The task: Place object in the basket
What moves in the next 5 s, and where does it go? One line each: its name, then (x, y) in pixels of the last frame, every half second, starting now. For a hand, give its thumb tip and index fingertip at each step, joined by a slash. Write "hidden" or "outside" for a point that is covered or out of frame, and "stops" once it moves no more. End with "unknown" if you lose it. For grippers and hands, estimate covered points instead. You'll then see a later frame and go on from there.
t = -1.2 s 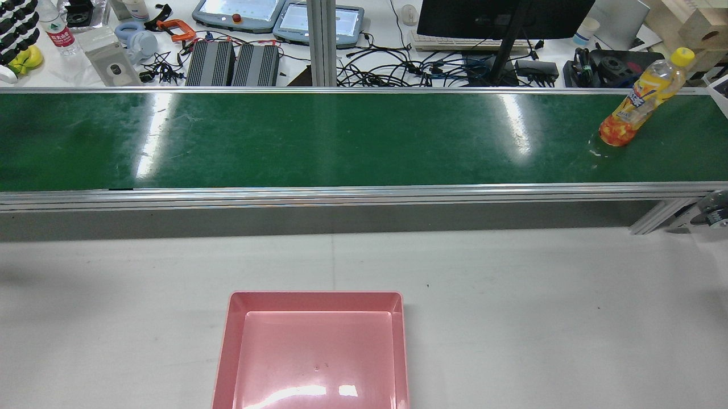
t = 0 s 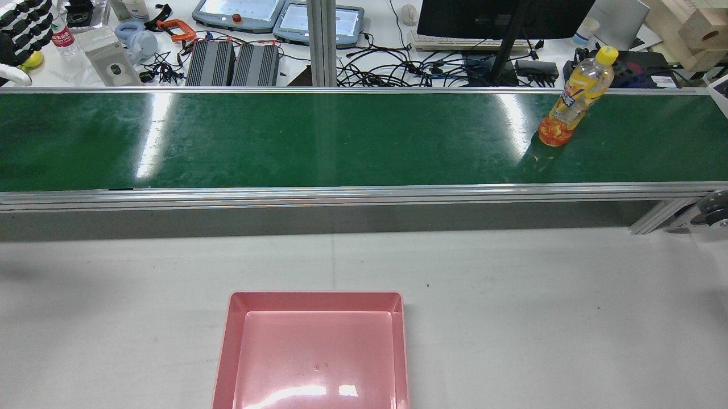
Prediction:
orange drink bottle with yellow cap: (577, 98) (542, 97) (510, 97) (490, 97) (436, 96) (407, 95) (378, 95) (348, 95) (308, 95) (263, 95) (235, 95)
left black and white robot hand: (30, 82)/(43, 1) (41, 86)/(56, 0) (49, 89)/(65, 0) (45, 93)/(62, 0) (57, 104)/(74, 11) (60, 107)/(77, 13) (61, 107)/(78, 12) (62, 107)/(78, 11) (71, 108)/(87, 13) (106, 118)/(124, 26) (121, 119)/(140, 28)

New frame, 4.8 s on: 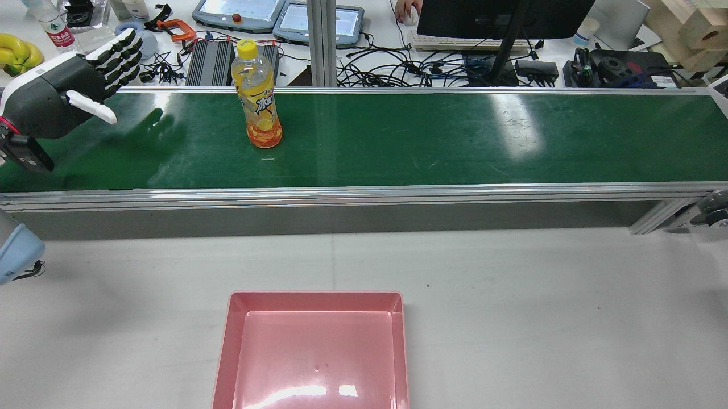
orange drink bottle with yellow cap: (256, 95) (214, 94) (187, 94) (151, 93) (120, 95) (135, 123) (177, 168) (219, 213) (254, 261) (271, 288) (278, 308)
left black and white robot hand: (115, 122)/(133, 30) (128, 117)/(147, 26) (132, 115)/(151, 22) (142, 119)/(163, 28) (139, 115)/(148, 53) (155, 140)/(162, 98) (190, 187)/(209, 146) (225, 234)/(255, 194) (260, 285)/(294, 242) (282, 338)/(319, 256) (278, 377)/(357, 232)

